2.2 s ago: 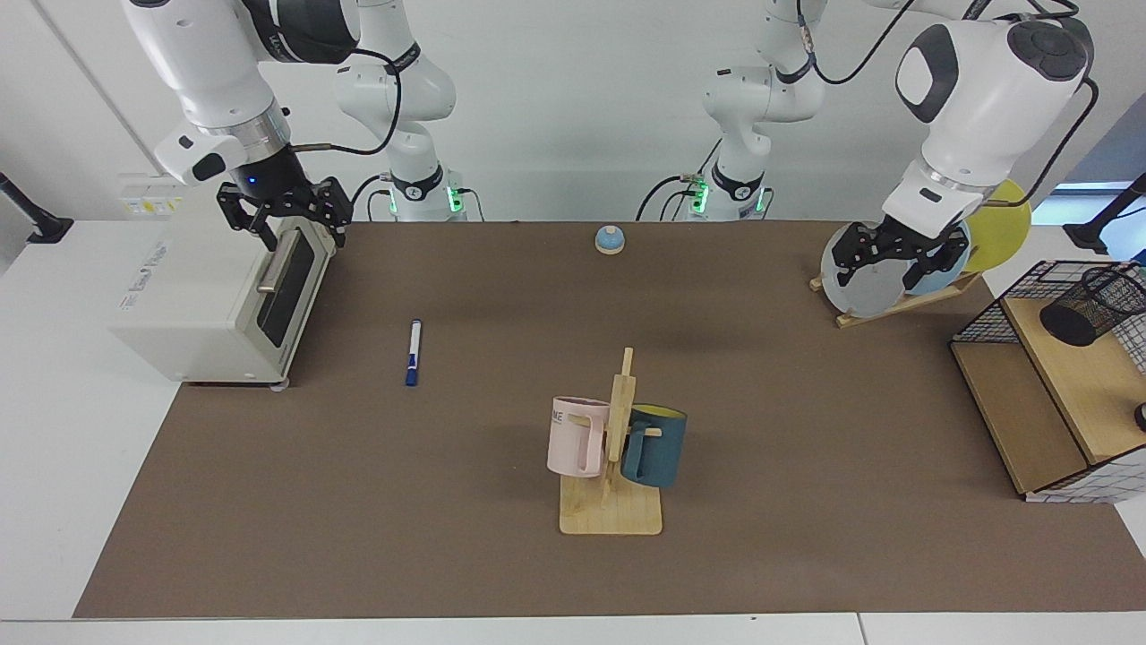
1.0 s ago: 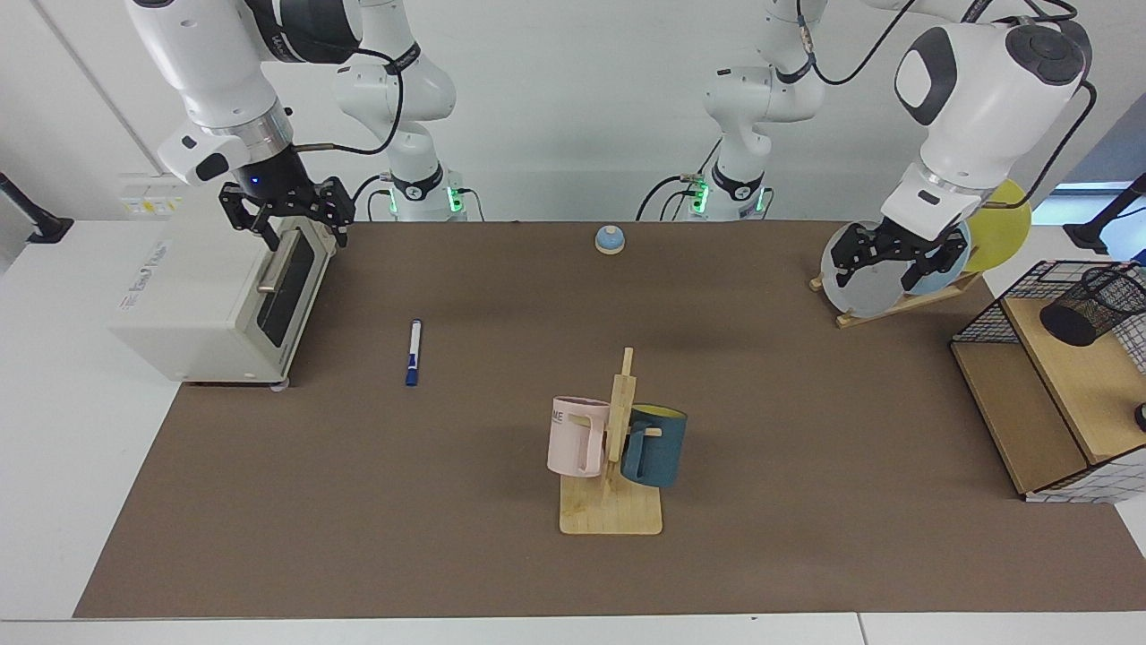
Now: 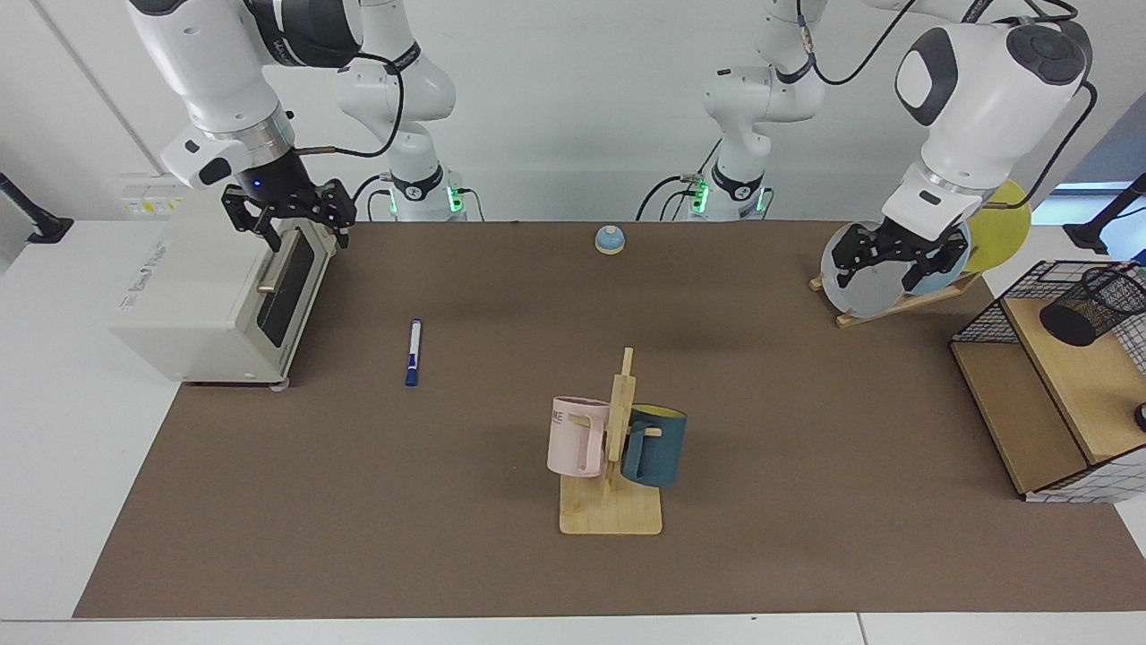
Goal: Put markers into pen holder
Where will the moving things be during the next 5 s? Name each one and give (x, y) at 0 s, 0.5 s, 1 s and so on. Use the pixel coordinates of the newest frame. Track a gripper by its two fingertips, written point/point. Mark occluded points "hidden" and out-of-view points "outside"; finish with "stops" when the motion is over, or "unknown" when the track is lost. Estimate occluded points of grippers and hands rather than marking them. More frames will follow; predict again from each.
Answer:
white marker with blue cap: (414, 353) (414, 353) (414, 353) (414, 353) (414, 353) (412, 353) (431, 340) (477, 306) (566, 283) (636, 270) (670, 274)
robot's left gripper: (844, 284)/(905, 287) (845, 285)/(906, 287) (845, 285)/(906, 287) (843, 285)/(904, 288) (837, 283)/(897, 287) (837, 276)/(900, 294) (837, 270)/(893, 303) (825, 262)/(863, 306) (781, 255)/(811, 300) (722, 242)/(745, 284) (702, 229)/(725, 264)
robot's right gripper: (281, 248)/(344, 245) (303, 266)/(364, 262) (369, 359)/(422, 355) (386, 373)/(433, 370) (391, 370)/(430, 368) (406, 369)/(414, 369) (418, 361)/(426, 362) (467, 320)/(475, 323) (552, 300)/(556, 306) (619, 286)/(622, 293) (645, 290)/(648, 298)

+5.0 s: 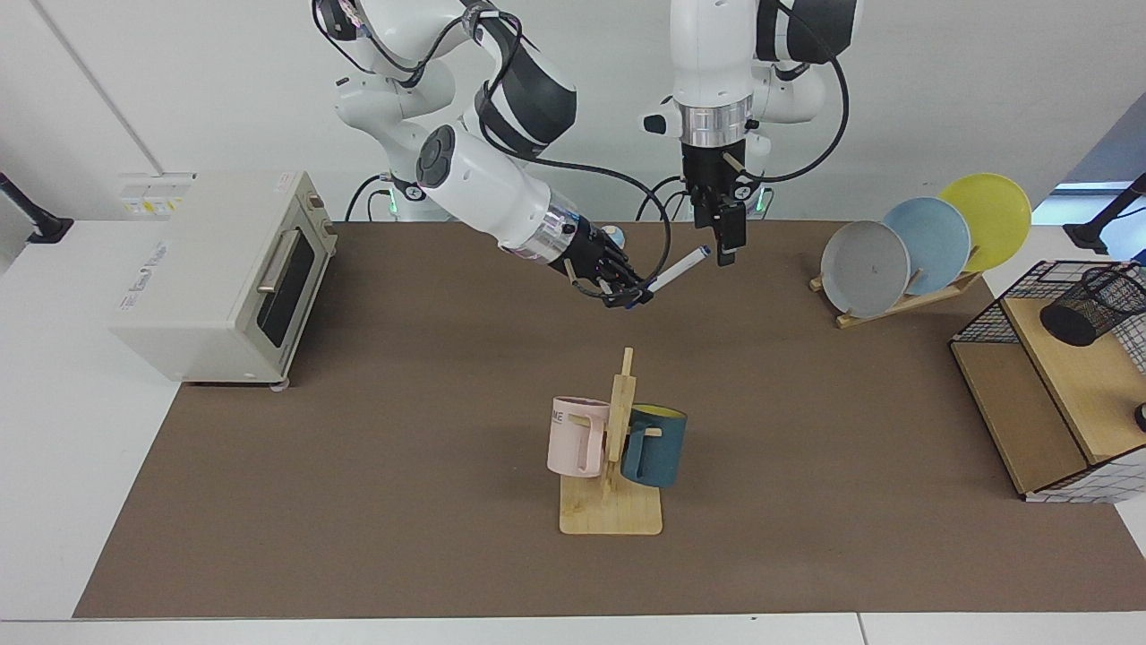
white marker with blue cap: (670, 274) (669, 275) (668, 276) (671, 277) (691, 282) (805, 299) (939, 300) (1064, 283) (1128, 267) (1141, 273) (1122, 303)
robot's left gripper: (702, 229)/(725, 264) (691, 242)/(710, 275) (696, 260)/(704, 273) (698, 264)/(702, 271) (720, 265)/(725, 272) (833, 282)/(839, 290) (974, 284)/(983, 292) (1110, 256)/(1121, 263) outside outside outside
robot's right gripper: (645, 290)/(648, 298) (647, 290)/(649, 297) (646, 290)/(649, 298) (646, 290)/(649, 298) (624, 278)/(640, 313) (490, 277)/(531, 299) (374, 296)/(436, 298) (322, 283)/(387, 282) (306, 260)/(370, 262) (294, 261)/(357, 264) (295, 260)/(359, 263)

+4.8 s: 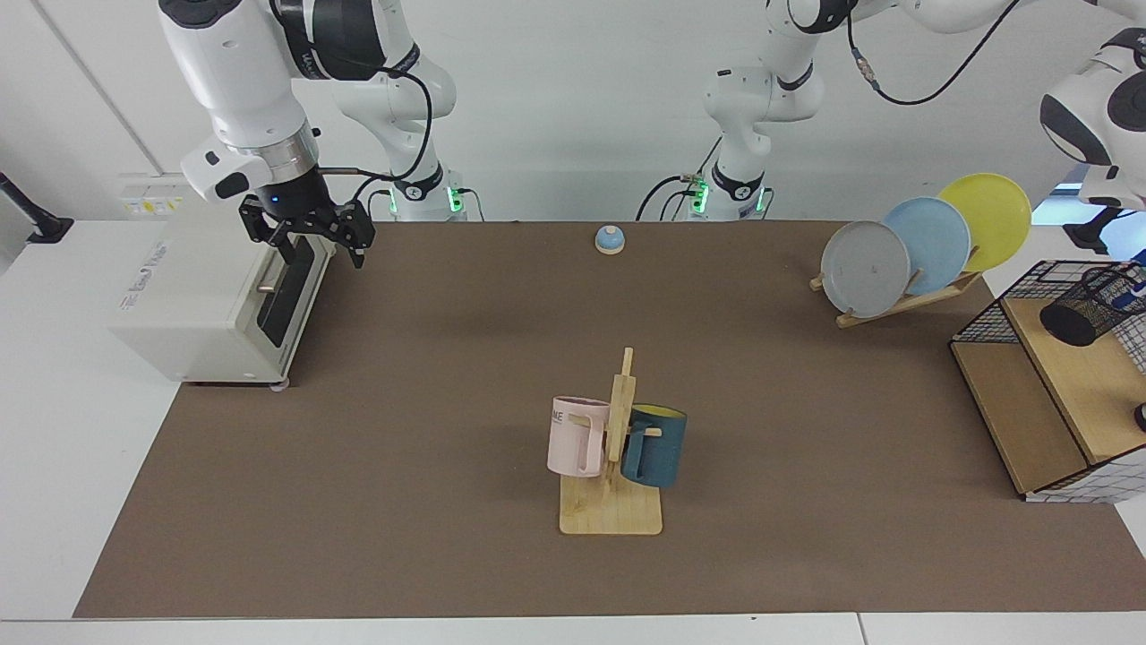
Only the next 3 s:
white marker with blue cap: (1139, 290) (1114, 310) (1114, 310) (1114, 310) (1114, 310) (1108, 304) (1105, 301)
robot's left gripper: outside outside outside (1040, 280)/(1106, 316) (922, 304)/(989, 325) (856, 291)/(920, 298) (872, 257)/(936, 264)
robot's right gripper: (295, 261)/(358, 264) (295, 259)/(358, 262) (291, 259)/(354, 263) (291, 259)/(355, 263) (292, 259)/(355, 263) (279, 259)/(342, 264) (270, 258)/(332, 264)

